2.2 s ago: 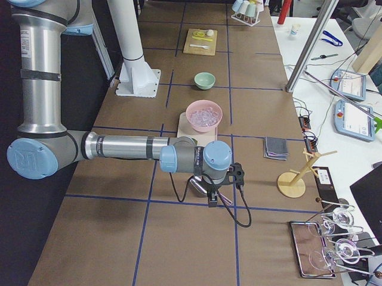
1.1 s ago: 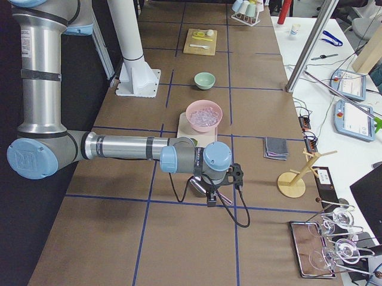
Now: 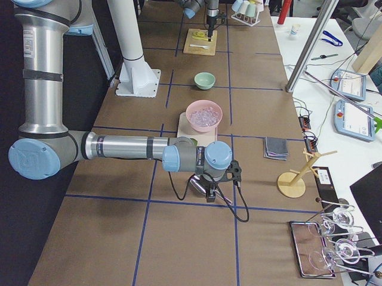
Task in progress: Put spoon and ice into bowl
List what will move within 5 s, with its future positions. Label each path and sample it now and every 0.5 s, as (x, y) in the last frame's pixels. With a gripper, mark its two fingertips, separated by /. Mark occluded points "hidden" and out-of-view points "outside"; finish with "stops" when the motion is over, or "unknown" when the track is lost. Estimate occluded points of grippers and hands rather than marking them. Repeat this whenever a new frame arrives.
white plastic spoon: (200, 46) (200, 46) (200, 46) (200, 46) (200, 45) (201, 49) (200, 57) (200, 69) (200, 80) (200, 81) hidden
robot's left gripper: (209, 36)/(208, 41) (202, 43)/(200, 49) (199, 46)/(197, 51) (198, 49)/(197, 50) (198, 47)/(198, 48) (201, 50)/(201, 51) (198, 64)/(198, 65) (200, 78)/(199, 79) (201, 78)/(200, 81) (206, 68)/(204, 72) (217, 44)/(216, 47)
robot's right gripper: (206, 176)/(208, 197) (205, 174)/(207, 194) (203, 172)/(206, 191) (203, 172)/(206, 192) (203, 173)/(205, 193) (204, 172)/(206, 192) (204, 171)/(207, 191) (204, 171)/(206, 190) (204, 170)/(207, 189) (209, 162)/(213, 180) (220, 121)/(219, 136)

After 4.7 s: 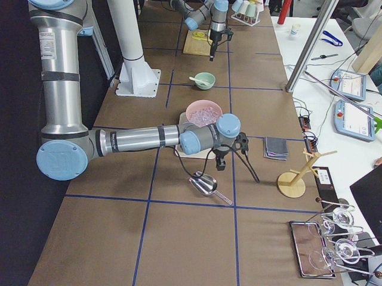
clear ice cube: (205, 121) (205, 121) (205, 121) (205, 121) (205, 120) (206, 112) (207, 104) (208, 95) (206, 82) (206, 81) hidden
robot's left gripper: (212, 57)/(210, 60) (219, 38)/(218, 41) (219, 37)/(218, 40) stops
robot's right gripper: (217, 145)/(219, 163) (217, 105)/(215, 119) (208, 102)/(208, 114) (205, 107)/(207, 118) (203, 111)/(205, 121) (203, 114)/(204, 121) (205, 115)/(206, 118) (207, 92)/(208, 95) (206, 77)/(206, 80) (208, 76)/(207, 79) (210, 71)/(208, 80)

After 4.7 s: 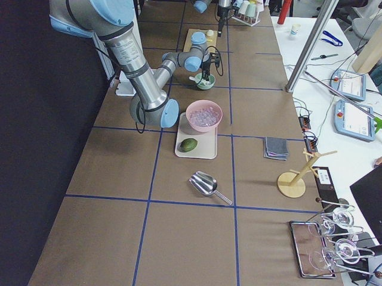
robot's left gripper: (217, 35)/(216, 38) (217, 34)/(215, 38) (218, 27)/(216, 31) (223, 11)/(219, 15) (223, 2)/(220, 6) (220, 2)/(219, 6) outside/(215, 4) outside/(209, 4) outside/(207, 3) stops
robot's right gripper: (208, 75)/(208, 80) (211, 70)/(209, 82) (216, 92)/(215, 106) (210, 143)/(213, 161) (202, 184)/(206, 204) (198, 194)/(202, 216) (203, 196)/(208, 218) (202, 198)/(206, 220) stops

